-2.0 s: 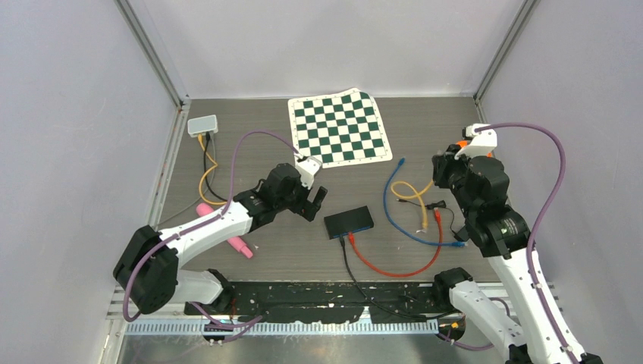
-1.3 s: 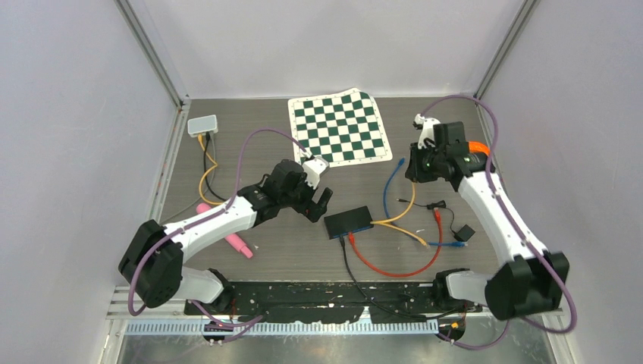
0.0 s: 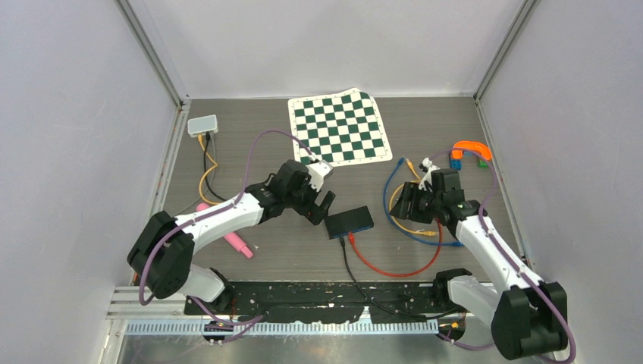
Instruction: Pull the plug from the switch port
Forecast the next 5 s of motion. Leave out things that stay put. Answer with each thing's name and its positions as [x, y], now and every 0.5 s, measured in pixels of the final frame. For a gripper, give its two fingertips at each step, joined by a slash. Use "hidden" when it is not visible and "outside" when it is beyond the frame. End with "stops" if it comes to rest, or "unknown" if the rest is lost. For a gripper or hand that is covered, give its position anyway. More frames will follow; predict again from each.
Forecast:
robot's left gripper: [306, 196]/[327, 214] [306, 196]/[327, 214] [306, 196]/[327, 214] [306, 197]/[326, 217] [320, 209]/[334, 232] [324, 214]/[335, 239] stops
robot's right gripper: [391, 213]/[405, 216] [391, 211]/[392, 211] [390, 213]/[391, 213] [390, 203]/[404, 202] [363, 228]/[373, 229] [352, 226]/[362, 228] [351, 232]/[357, 234] stops

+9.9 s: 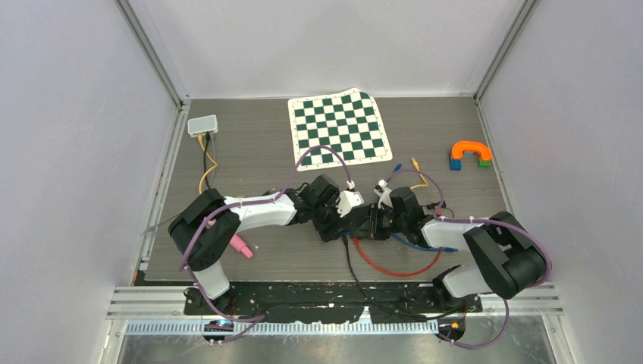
red ethernet cable: [405, 254] [406, 258] [412, 257] [422, 238] [422, 229] stops
robot's left gripper: [329, 219]/[337, 236] [329, 219]/[337, 236] [329, 217]/[340, 239] [318, 218]/[333, 241] [303, 205]/[324, 225] [298, 205]/[320, 225] [305, 206]/[326, 226] [323, 211]/[337, 234] [326, 215]/[337, 238] [330, 219]/[338, 236] [329, 219]/[338, 236]
robot's right gripper: [353, 237]/[355, 237] [355, 240]/[356, 240] [365, 244]/[366, 244] [391, 203]/[393, 203] [404, 176]/[406, 177] [390, 171]/[401, 175] [378, 205]/[388, 209] [357, 237]/[365, 240] [349, 238]/[355, 242] [344, 234]/[351, 237] [344, 232]/[351, 235]

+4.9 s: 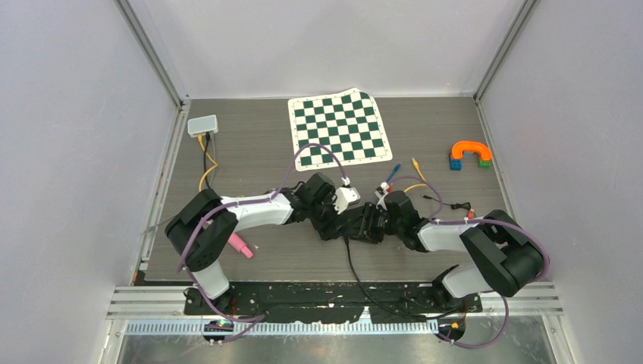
robot's right gripper: [344, 232]/[351, 235] [345, 233]/[348, 235] [346, 233]/[352, 237] [341, 234]/[347, 238] [342, 235]/[345, 237] [343, 237]/[346, 239] [343, 239]/[345, 241] [345, 242]/[347, 243] [346, 243]/[348, 244] [346, 243]/[349, 244] [348, 255]/[350, 255]

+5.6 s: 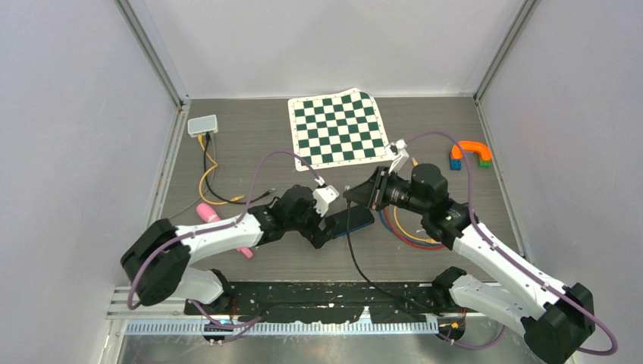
black network switch: [351, 221] [350, 220] [350, 220] [350, 220] [350, 220] [350, 220] [350, 220] [359, 220] [367, 218] stops
long black ethernet cable: [379, 274] [385, 242] [407, 215] [423, 233] [420, 223] [413, 229] stops
robot's left gripper: [312, 215]/[331, 236] [300, 198]/[323, 218] [297, 201]/[320, 220] [296, 201]/[319, 220] [290, 206]/[315, 222] [302, 218]/[326, 230] [319, 224]/[338, 232] [339, 218]/[354, 225] [324, 209]/[348, 219] [264, 189]/[293, 191] [223, 190]/[252, 183]
robot's right gripper: [345, 195]/[347, 194] [355, 141]/[356, 139] [411, 130]/[415, 131] [400, 162]/[403, 163] [394, 150]/[407, 153] [360, 183]/[373, 183] [360, 207]/[370, 208] [375, 213]/[384, 213] [374, 197]/[389, 198] [352, 200]/[366, 199] [337, 201]/[351, 199]

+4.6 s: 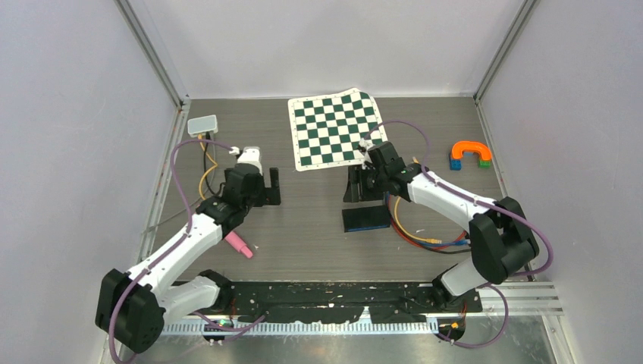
small white network switch: [202, 125] [202, 125] [202, 125] [202, 125] [206, 126] [219, 130] [243, 137] [254, 143] stops
yellow ethernet cable: [212, 179] [212, 179] [212, 179] [212, 179] [221, 177] [239, 175] [257, 184] [258, 200] stops
short black ethernet cable: [225, 182] [225, 182] [225, 182] [225, 182] [236, 178] [256, 177] [275, 194] [279, 208] stops
thin grey cable: [193, 196] [193, 196] [193, 196] [193, 196] [199, 193] [212, 188] [225, 185] [233, 192] stops
robot's left gripper: [247, 190]/[277, 189] [217, 182]/[246, 172] [193, 175]/[221, 163] [197, 190]/[221, 176] [218, 184]/[232, 176] [247, 176]/[248, 176] [264, 194]/[265, 194] [248, 201]/[272, 199] [178, 196]/[202, 177] [176, 213]/[196, 193] [178, 206]/[191, 192]
robot's right gripper: [344, 200]/[358, 199] [337, 202]/[350, 200] [339, 207]/[353, 205] [339, 210]/[352, 208] [342, 215]/[355, 213] [343, 217]/[356, 215] stops

